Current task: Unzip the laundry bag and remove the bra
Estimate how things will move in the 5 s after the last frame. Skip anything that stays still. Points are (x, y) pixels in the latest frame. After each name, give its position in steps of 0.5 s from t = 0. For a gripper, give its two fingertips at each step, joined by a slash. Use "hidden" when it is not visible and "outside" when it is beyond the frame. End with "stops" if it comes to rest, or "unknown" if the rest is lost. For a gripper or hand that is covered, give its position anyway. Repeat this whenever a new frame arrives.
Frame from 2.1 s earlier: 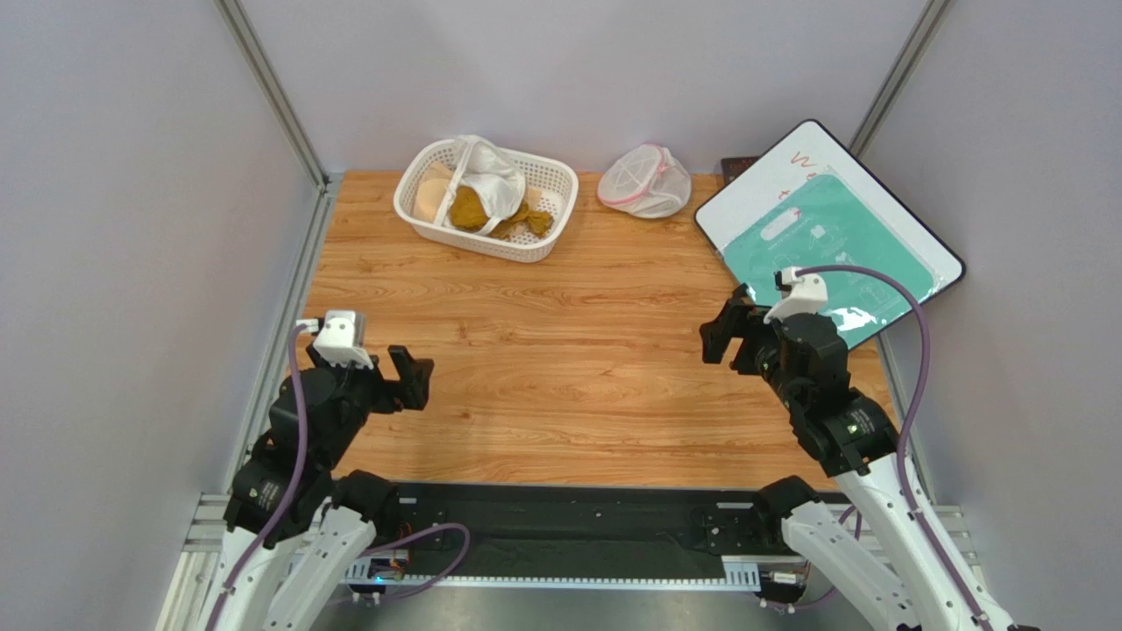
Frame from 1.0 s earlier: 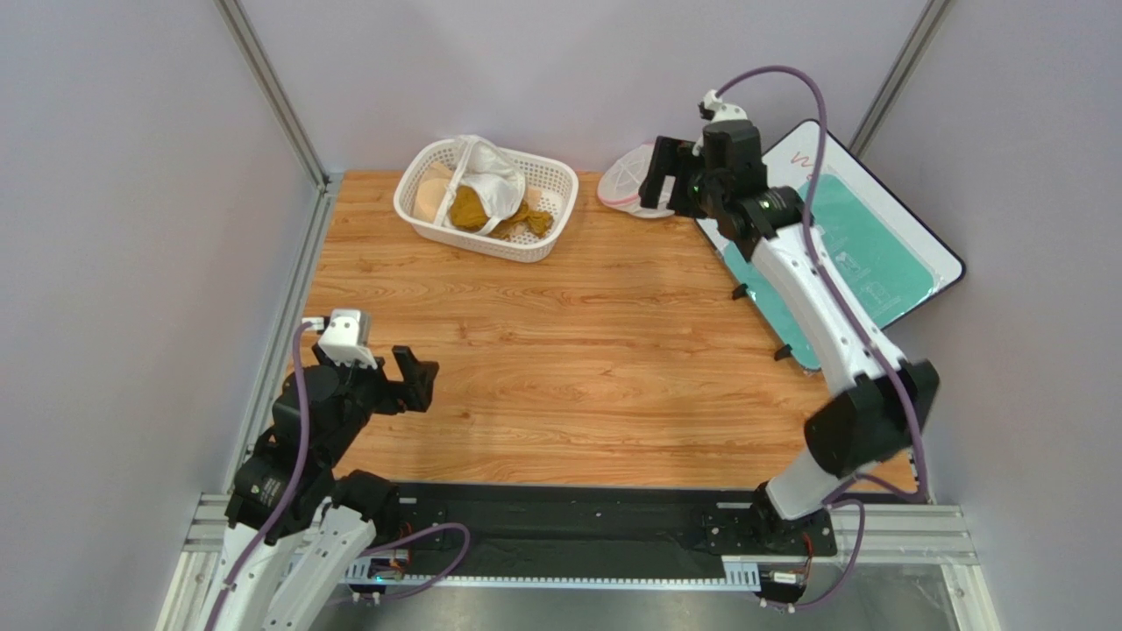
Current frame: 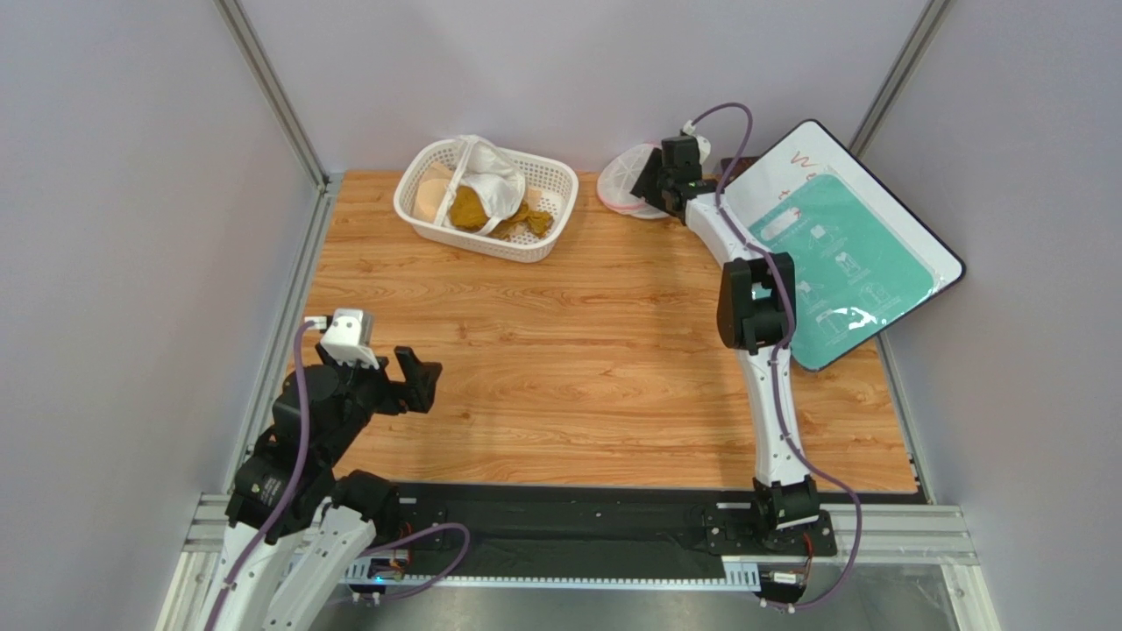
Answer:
white mesh laundry bag with pink zipper: (640, 182) (641, 185) (653, 206) (624, 272) (622, 355) (629, 390) (629, 391) (635, 387) (636, 394) (609, 435) (592, 469)
robot's left gripper: (389, 359)/(439, 363) (389, 359)/(438, 363) (387, 358)/(437, 362) (387, 358)/(437, 362) (388, 358)/(437, 362) (414, 363)/(459, 370) (445, 373)/(483, 379) (464, 384)/(503, 396) (502, 380)/(540, 394) (527, 379)/(559, 400) (558, 398)/(578, 429)
robot's right gripper: (641, 188)/(662, 199) (647, 196)/(647, 196) (658, 192)/(659, 192) (623, 256)/(623, 256) (632, 417)/(637, 417) (647, 411)/(680, 410) (641, 395)/(674, 396) (650, 390)/(661, 391) (649, 394)/(650, 394) (629, 441)/(629, 441) (610, 468)/(610, 468)

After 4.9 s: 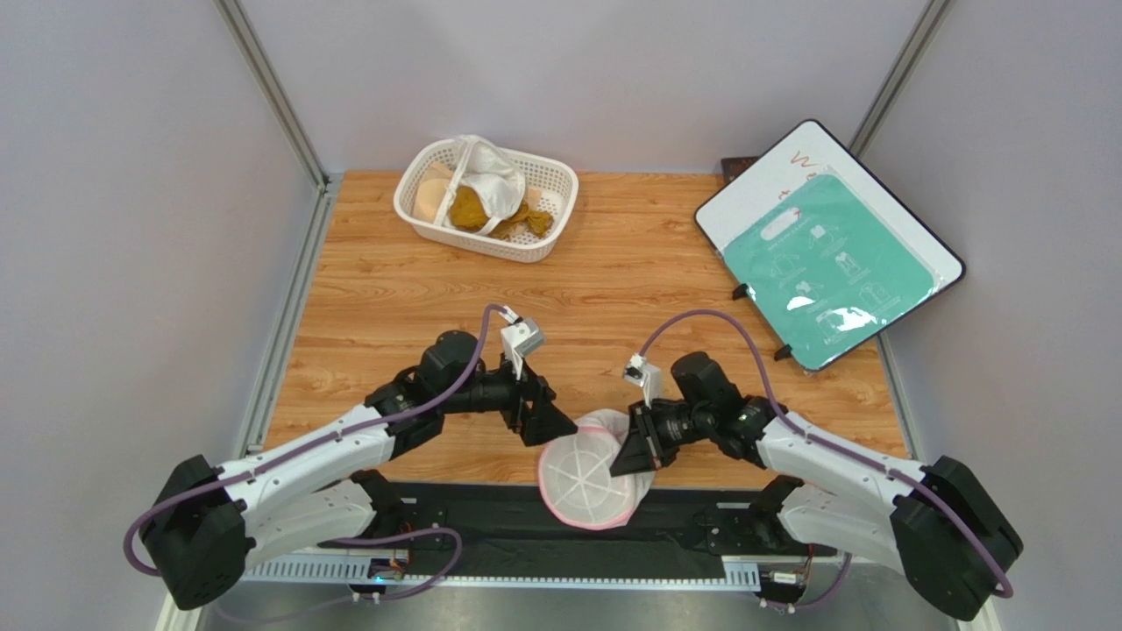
white mesh laundry bag with pink zipper: (593, 470) (587, 466) (586, 468) (587, 480) (571, 466) (564, 457) (566, 458) (568, 468) (568, 477) (578, 459) (606, 410)
robot's left gripper: (556, 397)/(576, 427) (568, 420)/(586, 452) (572, 428)/(580, 440) (567, 437)/(567, 437) (543, 422)/(543, 422) (534, 416)/(534, 416) (528, 408)/(537, 421) (526, 389)/(551, 423) (539, 411)/(560, 447) (541, 415)/(565, 448) (522, 412)/(554, 434)
robot's right gripper: (612, 470)/(612, 469) (601, 464)/(601, 464) (600, 463)/(600, 463) (593, 438)/(617, 417) (600, 418)/(626, 399) (590, 437)/(611, 424) (582, 445)/(582, 445) (590, 467)/(590, 467) (591, 488)/(591, 488) (595, 469)/(595, 469) (570, 412)/(608, 409)

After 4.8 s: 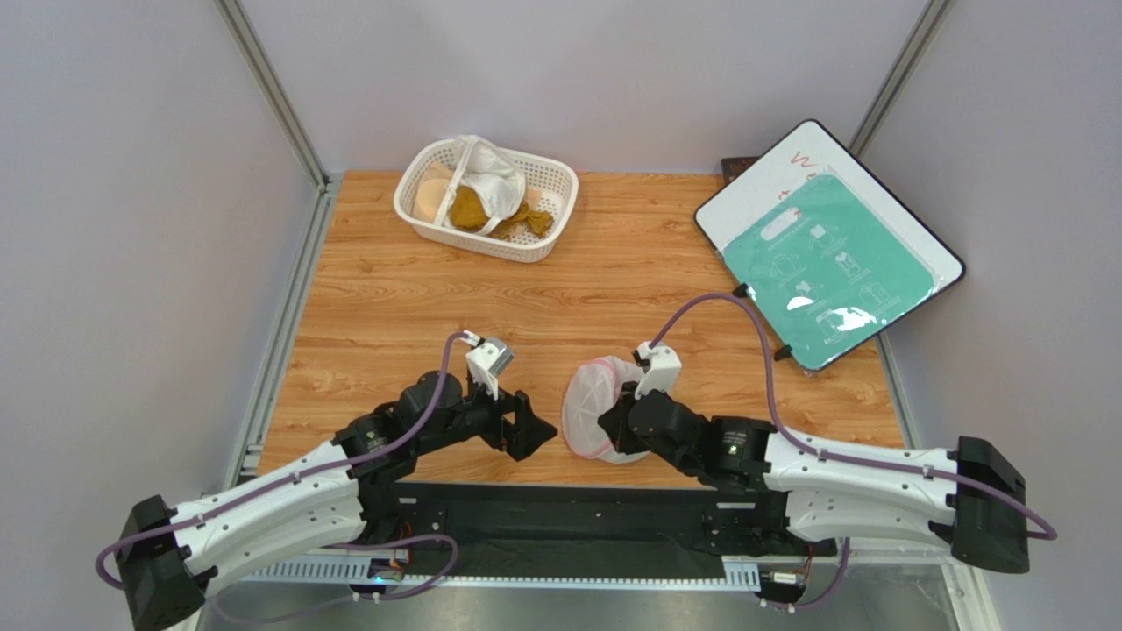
white mesh laundry bag with pink zipper: (607, 410) (605, 409) (605, 408) (606, 408) (605, 408) (605, 404) (605, 403) (604, 404) (604, 407) (609, 422) (608, 434)
robot's left gripper: (524, 404)/(556, 428) (520, 416)/(553, 436) (528, 427)/(560, 444) (557, 398)/(588, 423) (580, 388)/(611, 414) (596, 405)/(599, 408) (591, 398)/(611, 417) (587, 387)/(611, 411) (592, 400)/(598, 405) (593, 397)/(593, 397) (586, 409)/(586, 409)
robot's right gripper: (603, 420)/(603, 420) (597, 382)/(644, 382) (625, 373)/(659, 376) (630, 393)/(653, 390) (628, 397)/(649, 392) (622, 407)/(642, 401) (619, 405)/(638, 398) (629, 403)/(648, 395) (628, 404)/(647, 397) (617, 407)/(633, 399) (609, 406)/(623, 398)

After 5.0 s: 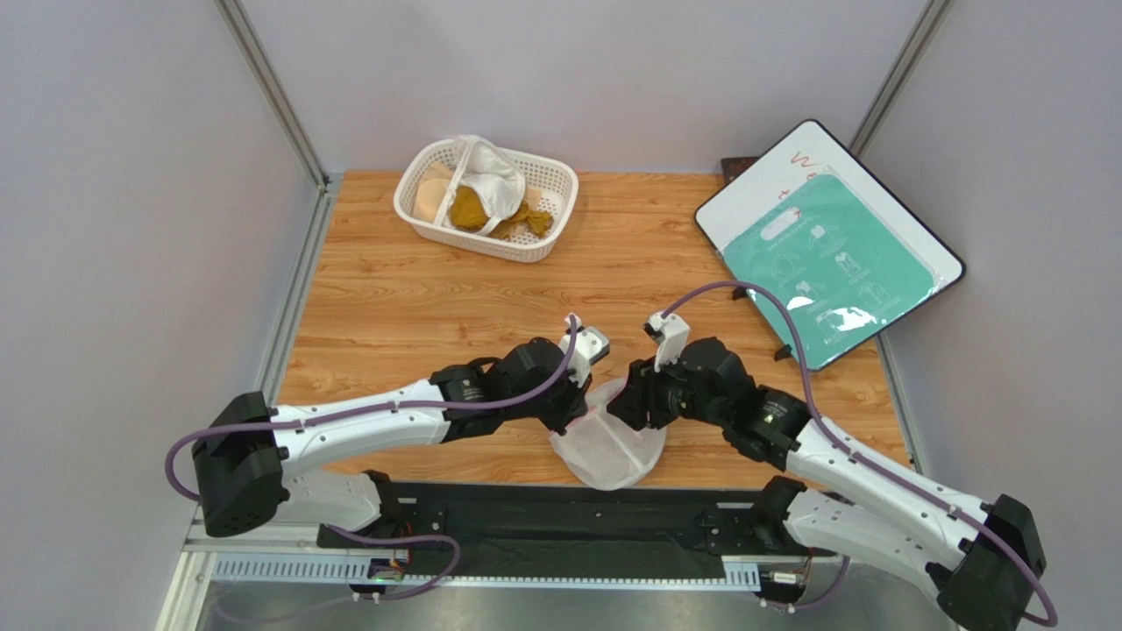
robot's left gripper: (585, 409)/(585, 409) (582, 410)/(582, 410) (582, 410)/(582, 410) (580, 409)/(580, 409) (580, 409)/(580, 409) (581, 411)/(581, 411) (575, 406)/(575, 406) (568, 406)/(568, 406) (556, 392)/(586, 428) (588, 396)/(611, 435) (603, 416)/(604, 416)
robot's right gripper: (608, 407)/(622, 399) (608, 409)/(624, 401) (581, 417)/(597, 409) (591, 417)/(608, 411) (600, 413)/(618, 408) (600, 407)/(605, 406) (609, 405)/(609, 405) (618, 406)/(618, 406) (616, 412)/(616, 412) (612, 421)/(613, 421) (613, 423)/(613, 422)

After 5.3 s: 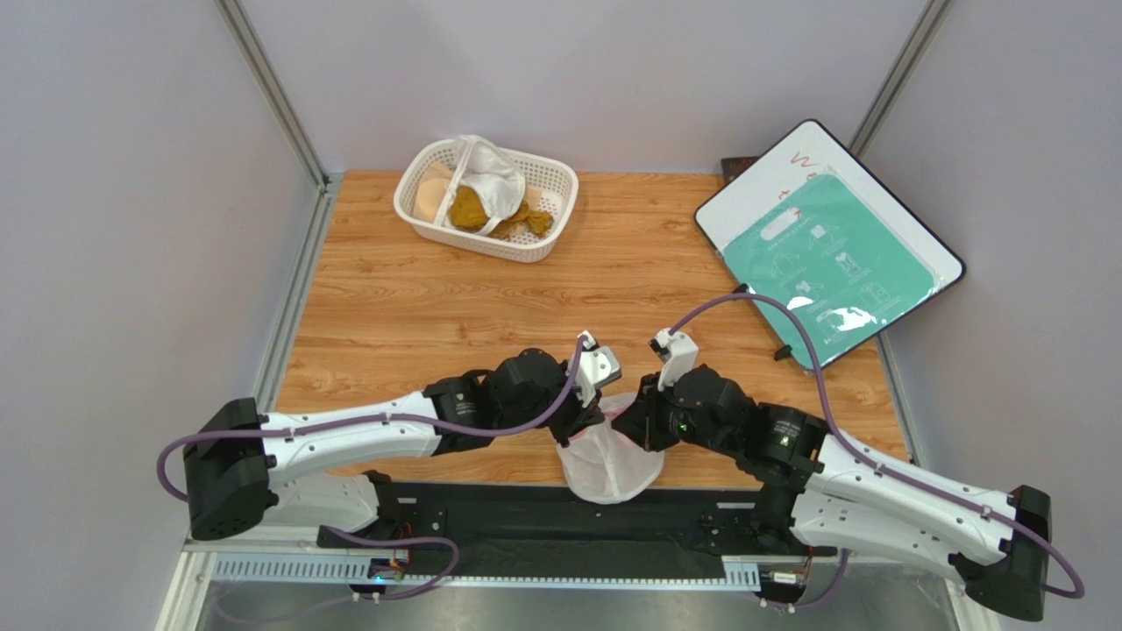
robot's left gripper: (602, 416)/(602, 416) (585, 418)/(585, 418) (559, 401)/(580, 439) (593, 391)/(614, 432) (607, 416)/(612, 425) (605, 422)/(605, 422) (591, 414)/(591, 414) (574, 399)/(596, 443) (603, 402)/(623, 445) (619, 427)/(619, 427) (604, 429)/(604, 429)
robot's right gripper: (617, 422)/(617, 422) (625, 419)/(626, 419) (626, 418)/(626, 418) (620, 424)/(620, 424) (620, 423)/(620, 423) (624, 420)/(624, 420) (634, 408)/(634, 408) (632, 413)/(632, 413) stops

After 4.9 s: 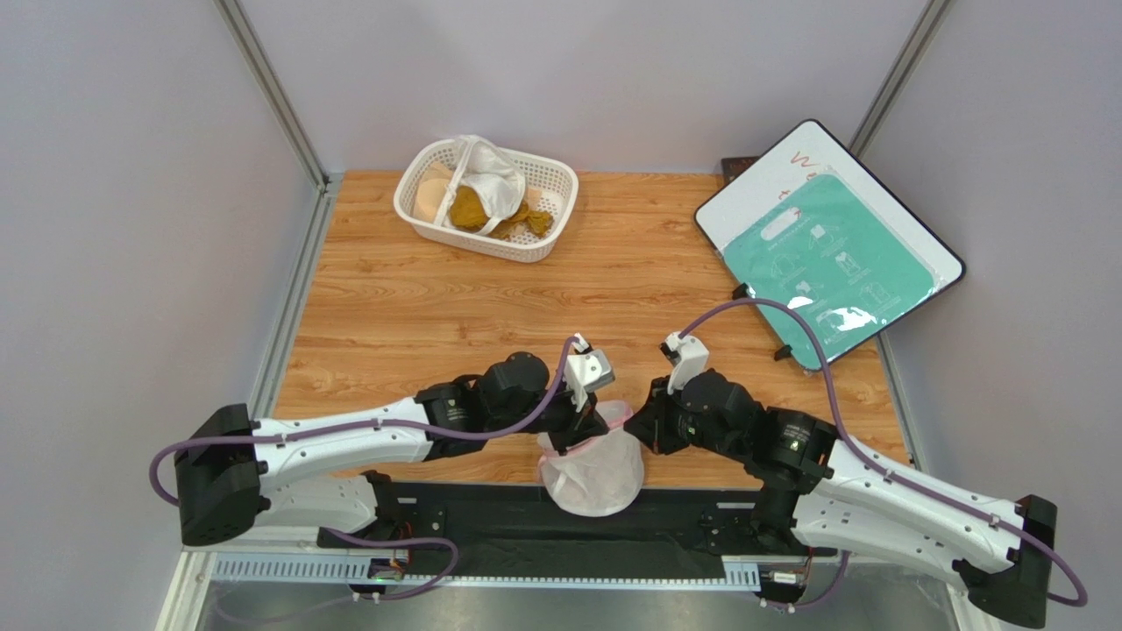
robot's left gripper: (608, 429)/(608, 429) (589, 430)/(589, 430) (578, 412)/(596, 449) (601, 400)/(622, 438) (603, 402)/(625, 439) (618, 427)/(618, 427) (603, 431)/(603, 431) (571, 420)/(591, 458) (600, 408)/(622, 448) (615, 429)/(620, 438) (605, 430)/(605, 430)

